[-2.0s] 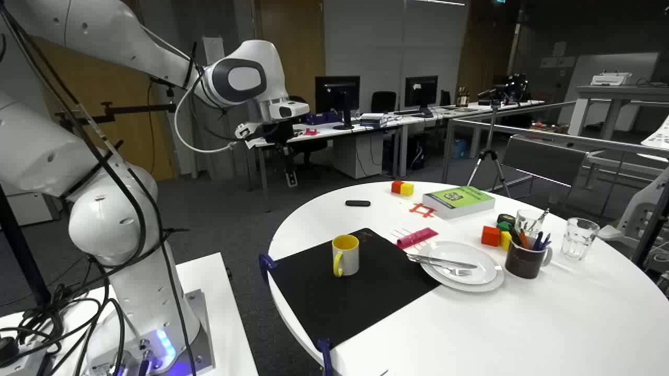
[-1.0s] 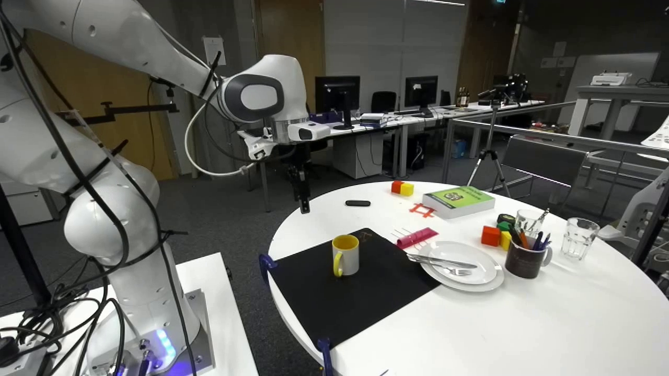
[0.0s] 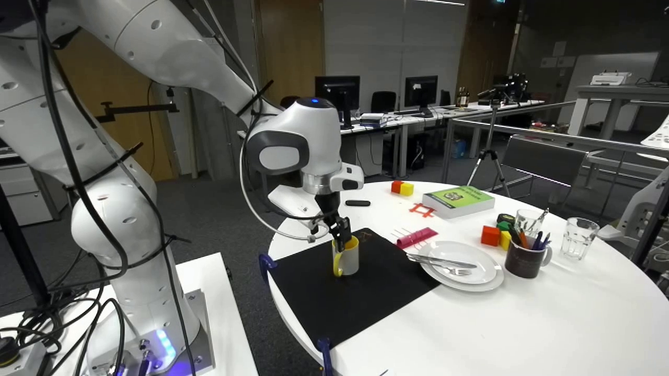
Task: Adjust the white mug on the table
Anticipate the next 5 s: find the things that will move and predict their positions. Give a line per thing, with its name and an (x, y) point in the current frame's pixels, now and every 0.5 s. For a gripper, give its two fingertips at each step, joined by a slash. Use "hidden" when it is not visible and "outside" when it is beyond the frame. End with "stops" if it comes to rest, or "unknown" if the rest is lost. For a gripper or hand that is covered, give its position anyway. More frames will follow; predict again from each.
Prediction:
gripper: (340, 251)/(316, 234) (335, 254)/(310, 239) (335, 254)/(309, 239) (347, 253)/(319, 244) (345, 244)/(318, 236) (344, 250)/(316, 242) (345, 259)/(318, 250) (355, 250)/(327, 245) (357, 249)/(329, 246) (355, 258)/(328, 255) (353, 262)/(335, 260)

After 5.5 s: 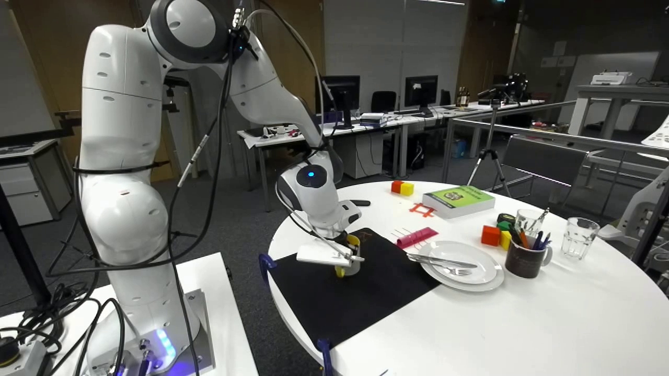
gripper: (343, 267)/(339, 266) (347, 267)/(344, 267) (357, 269)/(354, 270) (361, 273)/(358, 273) (367, 268)/(364, 269) (370, 264)/(367, 265) (368, 263)/(366, 264) (366, 261)/(363, 262) (371, 258)/(358, 266) (376, 253)/(353, 267) (380, 244)/(355, 257)

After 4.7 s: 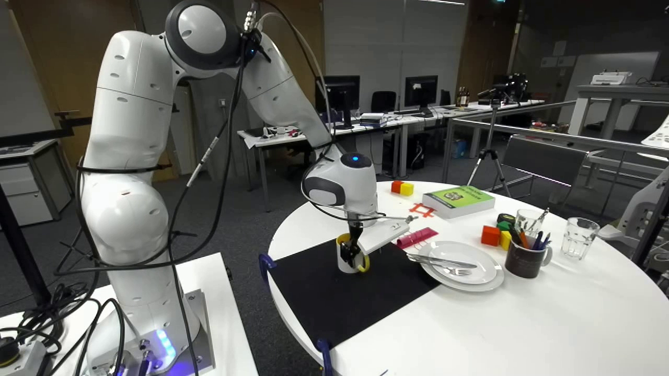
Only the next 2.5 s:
gripper: (377, 252)/(354, 266) (382, 232)/(357, 244) (390, 219)/(360, 228) (371, 222)/(339, 224) (361, 217)/(329, 211) (359, 221)/(326, 214)

